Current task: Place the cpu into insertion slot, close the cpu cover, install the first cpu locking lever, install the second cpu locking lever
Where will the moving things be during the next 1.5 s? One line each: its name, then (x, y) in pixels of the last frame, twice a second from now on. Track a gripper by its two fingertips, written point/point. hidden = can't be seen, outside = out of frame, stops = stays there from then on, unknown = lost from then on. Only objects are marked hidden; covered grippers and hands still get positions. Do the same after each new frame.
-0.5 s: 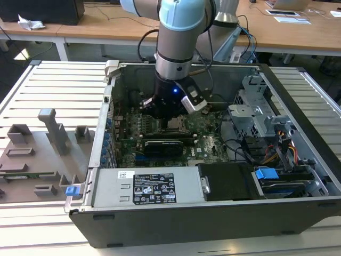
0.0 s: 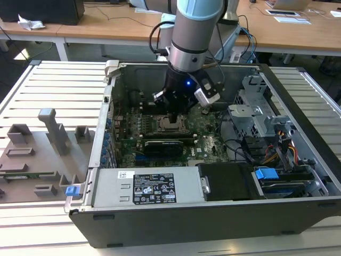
gripper: (173, 122)/(172, 122) (173, 116)/(173, 116) (174, 110)/(174, 110) (174, 109)/(174, 109)

